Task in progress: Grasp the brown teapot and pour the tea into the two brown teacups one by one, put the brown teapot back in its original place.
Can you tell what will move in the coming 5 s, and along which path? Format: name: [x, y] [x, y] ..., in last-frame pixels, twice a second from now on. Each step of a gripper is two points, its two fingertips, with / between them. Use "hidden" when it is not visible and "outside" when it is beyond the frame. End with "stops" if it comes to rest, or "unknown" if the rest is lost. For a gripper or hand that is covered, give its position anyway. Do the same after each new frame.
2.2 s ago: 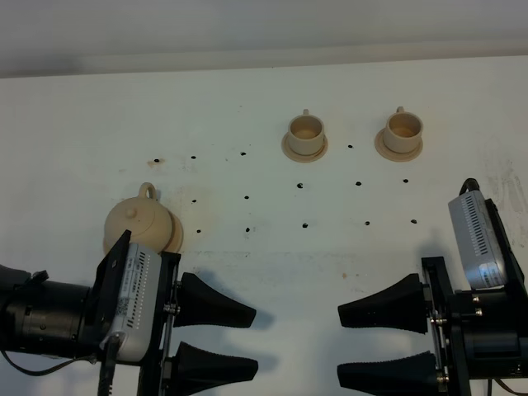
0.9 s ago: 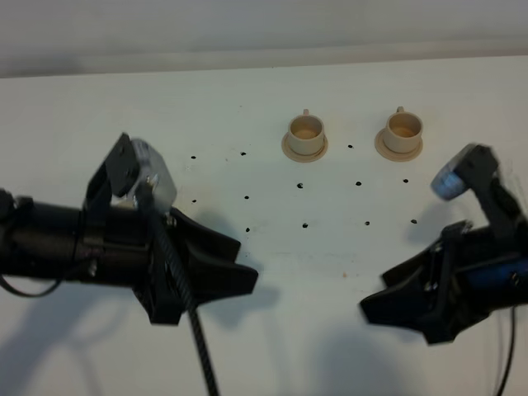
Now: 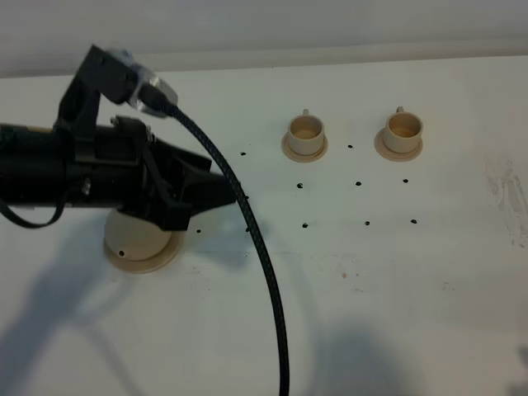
left gripper: [211, 168]/[236, 191] [203, 94]/[231, 119] [206, 74]/[226, 84] [217, 75]/[239, 86] [205, 101]/[229, 113] [180, 127]/[214, 148] [169, 151]/[205, 164] [129, 179]/[164, 187] [124, 188]/[161, 196] [114, 190]/[150, 196] [92, 191]/[128, 194]

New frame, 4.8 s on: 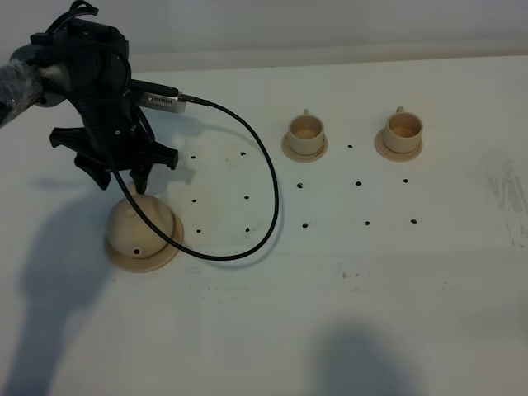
brown teapot: [139, 225] [135, 223] [134, 222] [125, 225] [120, 227] stops
left gripper: [105, 188]/[140, 193] [72, 194]/[111, 196] [66, 195]/[105, 196] [47, 218]/[87, 219] [40, 231]/[80, 234] [49, 230]/[87, 236] [58, 229]/[94, 239] [66, 231]/[101, 245] [70, 237]/[104, 257] [68, 241]/[101, 261] [69, 237]/[101, 258]

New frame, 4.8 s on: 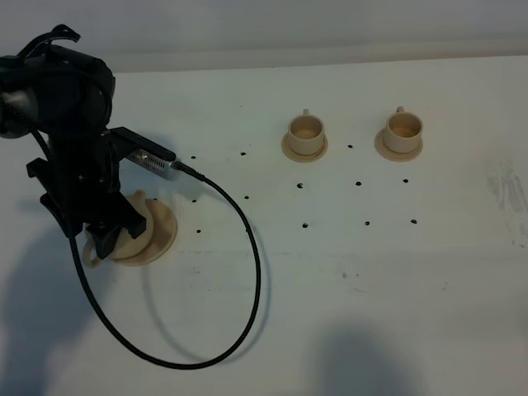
brown teapot: [120, 229] [120, 229] [120, 229] [120, 229] [120, 229] [120, 229] [120, 228] [120, 224] [120, 222] [132, 205] [170, 168]
left gripper: [70, 238]/[102, 258] [67, 236]/[99, 256] [66, 235]/[98, 256] [66, 235]/[97, 256] [65, 235]/[97, 256] [65, 235]/[96, 257] [68, 241]/[94, 258] [78, 247]/[86, 252] [78, 242]/[86, 247] [90, 224]/[99, 229] [127, 188]/[135, 194]

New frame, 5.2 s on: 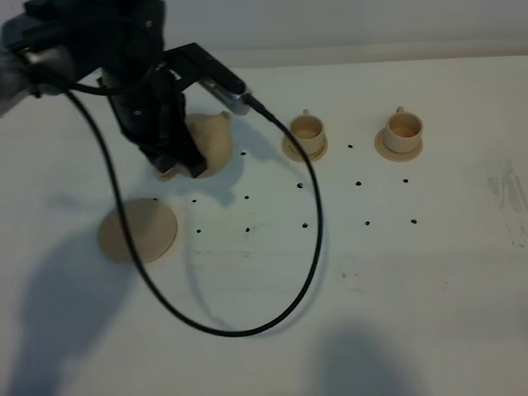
brown teapot: [200, 146] [284, 107] [318, 113] [326, 109] [331, 91] [343, 88] [351, 80] [354, 90] [359, 89] [360, 90] [359, 96]
left gripper: [156, 167]/[164, 172] [244, 125]/[251, 131] [276, 129]/[283, 135] [281, 118]/[287, 125] [287, 98]/[292, 106] [298, 96]/[302, 103] [308, 87]/[311, 94] [310, 95]/[313, 102] [315, 92]/[318, 100] stops

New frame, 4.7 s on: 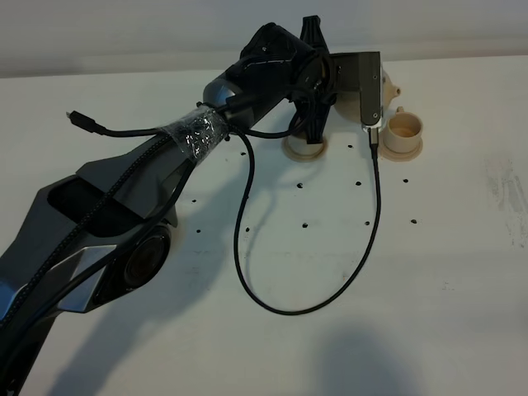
brown teapot: [360, 93] [358, 98] [357, 103] [365, 100] [367, 96] [371, 93] [373, 90] [377, 90] [382, 89] [384, 86] [384, 84]
left gripper: [317, 89]/[318, 97] [317, 90]/[318, 97] [318, 90]/[318, 97] [327, 84]/[326, 91] [330, 78]/[329, 86] [336, 72]/[334, 80] [340, 68]/[338, 75] [346, 66]/[343, 73] [352, 63]/[349, 70] [357, 60]/[353, 66] [358, 57]/[354, 63]

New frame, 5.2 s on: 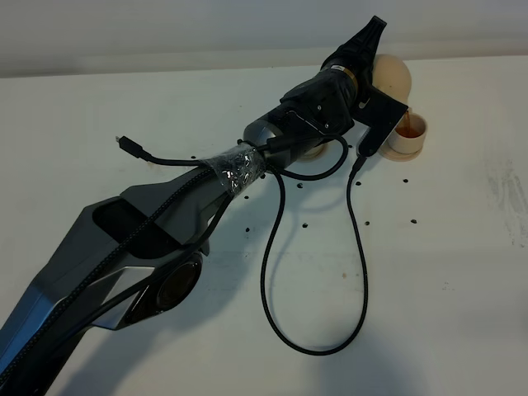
left gripper: [358, 56]/[354, 63] [361, 54]/[357, 61] [363, 53]/[359, 60] [364, 53]/[360, 59] [363, 52]/[359, 59] [363, 52]/[359, 59] [363, 52]/[359, 59] [366, 51]/[362, 58] stops

